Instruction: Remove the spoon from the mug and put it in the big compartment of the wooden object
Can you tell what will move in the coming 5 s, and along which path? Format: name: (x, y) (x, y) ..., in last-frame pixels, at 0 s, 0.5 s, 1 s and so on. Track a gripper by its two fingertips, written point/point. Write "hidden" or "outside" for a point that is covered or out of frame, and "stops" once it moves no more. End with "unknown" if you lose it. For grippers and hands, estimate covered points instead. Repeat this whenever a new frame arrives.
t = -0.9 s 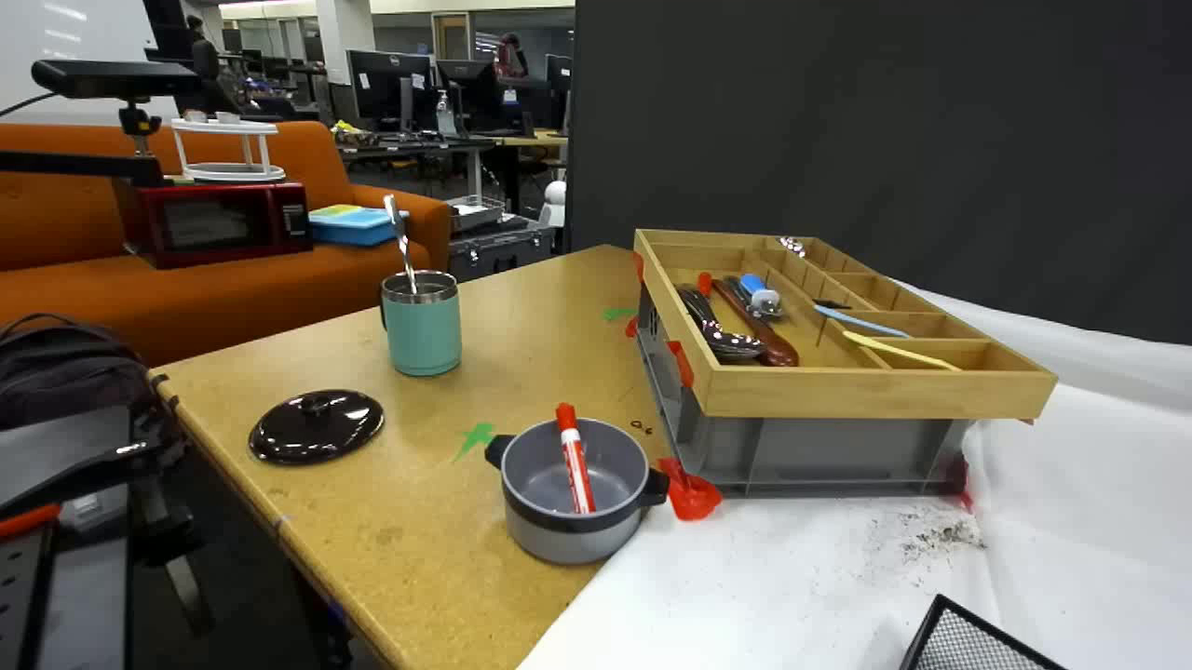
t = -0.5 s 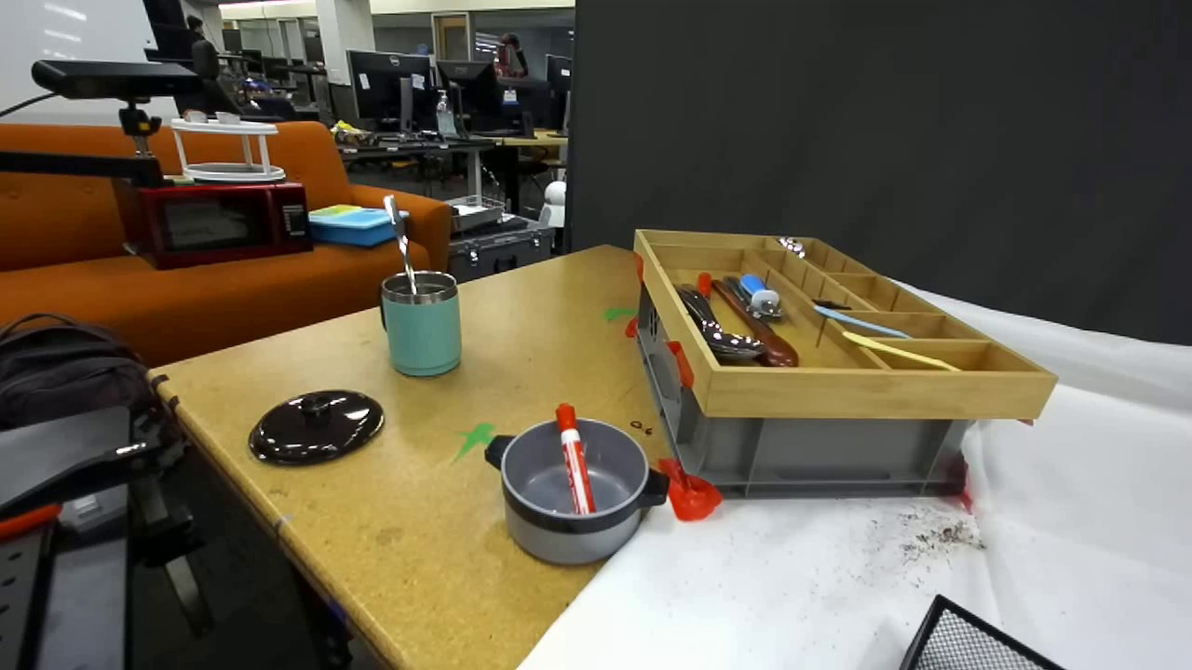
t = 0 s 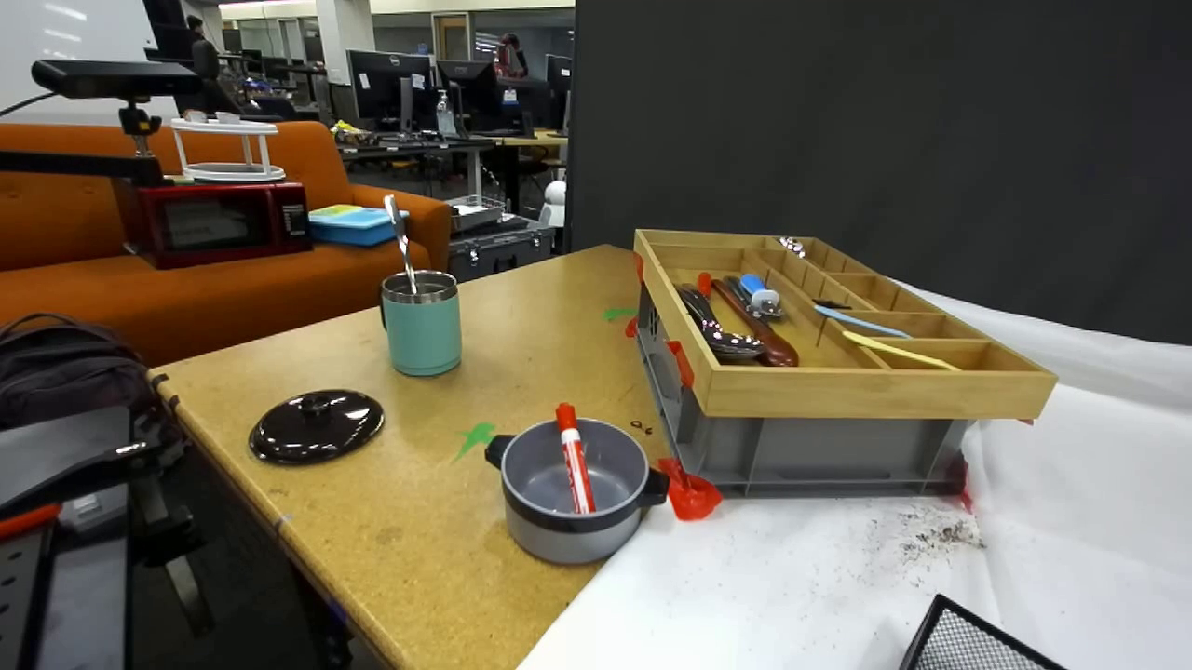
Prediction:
metal slotted spoon: (414, 285) (414, 285) (414, 285) (414, 285) (414, 285) (414, 285) (414, 285) (421, 281) (439, 252) (443, 178) (516, 151)
teal mug: (421, 324) (421, 324) (421, 324) (421, 324) (421, 324) (421, 324) (421, 324) (429, 321) (449, 314) stops
black robot gripper: outside outside (384, 201)/(451, 184) (379, 213)/(447, 196) (371, 233)/(442, 216) (364, 254)/(436, 235) (376, 261)/(436, 243) (399, 256)/(428, 247) (407, 219)/(420, 213) (397, 134)/(410, 127) (464, 111)/(477, 103)

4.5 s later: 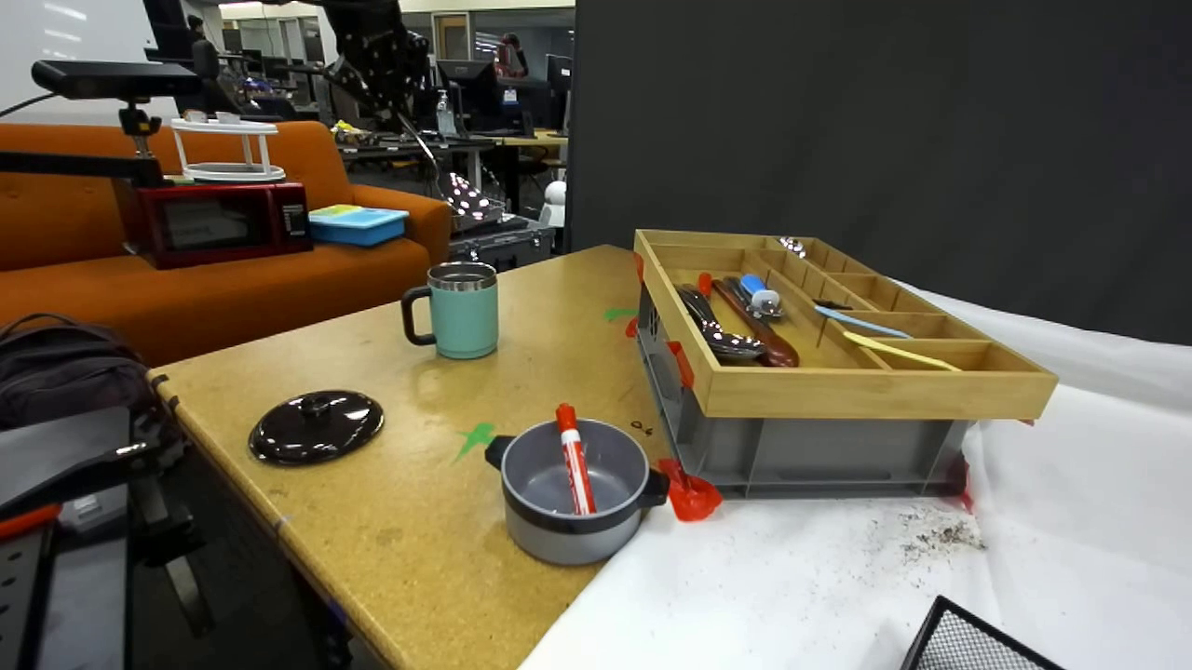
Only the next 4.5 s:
metal slotted spoon: (443, 173) (521, 150) (598, 126) (671, 110) (684, 194) (699, 270) (717, 269) (713, 301) stops
black robot gripper: (397, 128)/(410, 121) (469, 110)/(482, 102) (542, 92)/(555, 83) (611, 80)/(624, 71) (636, 158)/(650, 150) (661, 229)/(676, 221) (669, 217)/(694, 203) (647, 221)/(698, 195) (519, 156)/(586, 130) (425, 99)/(488, 89)

